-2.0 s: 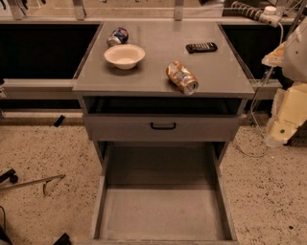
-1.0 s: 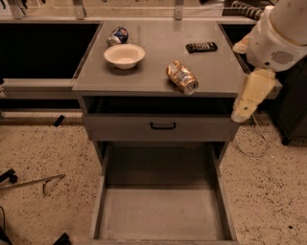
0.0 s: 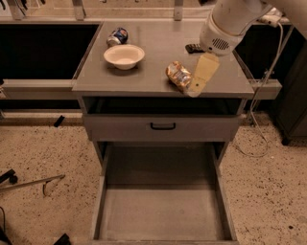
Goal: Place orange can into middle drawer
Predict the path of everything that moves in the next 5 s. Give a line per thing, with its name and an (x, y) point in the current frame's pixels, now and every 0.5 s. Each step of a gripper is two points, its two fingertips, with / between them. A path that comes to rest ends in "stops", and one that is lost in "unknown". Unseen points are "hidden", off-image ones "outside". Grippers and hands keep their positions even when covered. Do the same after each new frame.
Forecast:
robot gripper: (192, 94)/(203, 36) (191, 93)/(209, 40) (184, 91)/(209, 44) (182, 91)/(212, 48) (177, 95)/(209, 53) (173, 97)/(205, 58) (172, 98)/(206, 62) (166, 97)/(203, 73) (165, 96)/(202, 77) (169, 96)/(207, 77) (181, 95)/(221, 78)

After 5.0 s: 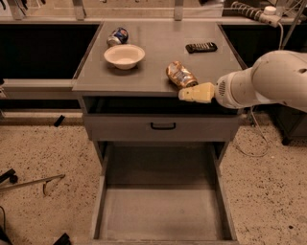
robot gripper: (181, 95)/(221, 78) (178, 92)/(218, 77) (174, 85)/(214, 73) (173, 81)/(216, 72) (177, 79)/(220, 72) (170, 84)/(213, 77) (158, 90)/(202, 85) (162, 88)/(207, 83) (176, 80)/(224, 76) (177, 74)/(232, 71) (174, 74)/(232, 69)

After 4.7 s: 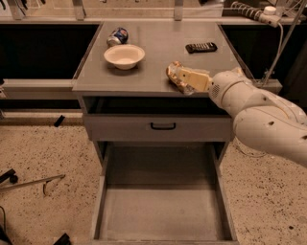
robot gripper: (177, 72)/(234, 70) (173, 75)/(230, 68) (169, 78)/(226, 66) (165, 80)/(221, 67) (158, 82)/(213, 67) (153, 83)/(206, 68) (153, 86)/(205, 71) (156, 89)/(206, 74) (160, 88)/(202, 75) (166, 85)/(194, 76) (169, 87)/(190, 79)

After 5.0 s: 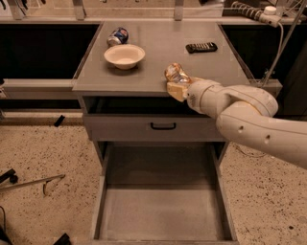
orange can: (180, 79) (203, 87) (227, 88) (251, 87) (259, 87) (245, 101) (239, 119) (236, 132) (234, 130) (202, 137) (180, 151)
robot gripper: (169, 87)/(190, 79) (193, 98)/(216, 90) (217, 101)/(242, 94) (242, 101)/(268, 93) (249, 101)/(276, 92) (238, 117)/(264, 107) (234, 136)/(258, 124) (233, 150)/(255, 135) (231, 150)/(252, 132) (200, 156)/(218, 135) (179, 170)/(193, 146)

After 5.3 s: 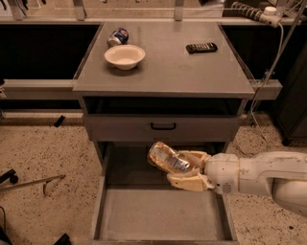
orange can: (170, 159) (169, 160) (167, 167) (163, 187) (159, 201) (158, 198) (155, 189) (154, 189) (152, 189) stops
robot gripper: (169, 178)/(181, 154) (168, 177)/(181, 156) (165, 181)/(178, 162) (161, 202)/(174, 184) (155, 214)/(169, 200) (154, 211)/(168, 197) (151, 201)/(165, 188) (149, 200)/(163, 187) (148, 199)/(161, 187) stops

